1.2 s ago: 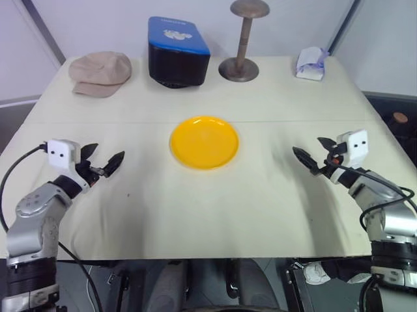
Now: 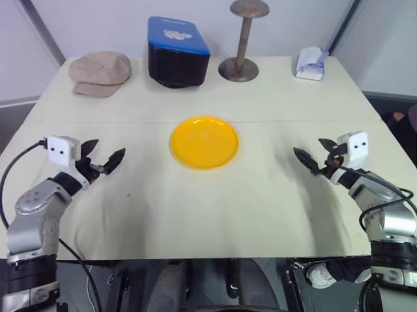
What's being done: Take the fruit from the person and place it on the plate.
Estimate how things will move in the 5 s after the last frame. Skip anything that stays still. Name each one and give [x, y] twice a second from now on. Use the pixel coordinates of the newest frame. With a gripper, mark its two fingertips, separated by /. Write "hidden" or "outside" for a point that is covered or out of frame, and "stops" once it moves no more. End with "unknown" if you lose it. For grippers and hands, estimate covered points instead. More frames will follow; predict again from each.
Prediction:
red and yellow mango: hidden hidden [309, 100] [308, 100] [306, 97] [306, 97] [312, 99] [284, 111] [248, 125] [212, 140] [208, 140]
left gripper: [126, 148]/[99, 140] [126, 148]/[99, 140] [126, 149]/[100, 140] [146, 141]/[127, 126] [171, 133]/[162, 109] [170, 134]/[159, 111] [168, 134]/[155, 112] [162, 141]/[147, 120] [156, 149]/[138, 129] [149, 158]/[129, 139] [121, 150]/[94, 138]
right gripper: [293, 148]/[318, 139] [293, 147]/[318, 139] [293, 147]/[317, 138] [296, 134]/[323, 125] [300, 118]/[330, 109] [291, 108]/[319, 100] [289, 101]/[317, 93] [263, 109]/[288, 99] [231, 120]/[253, 108] [199, 131]/[217, 117] [249, 125]/[270, 110]

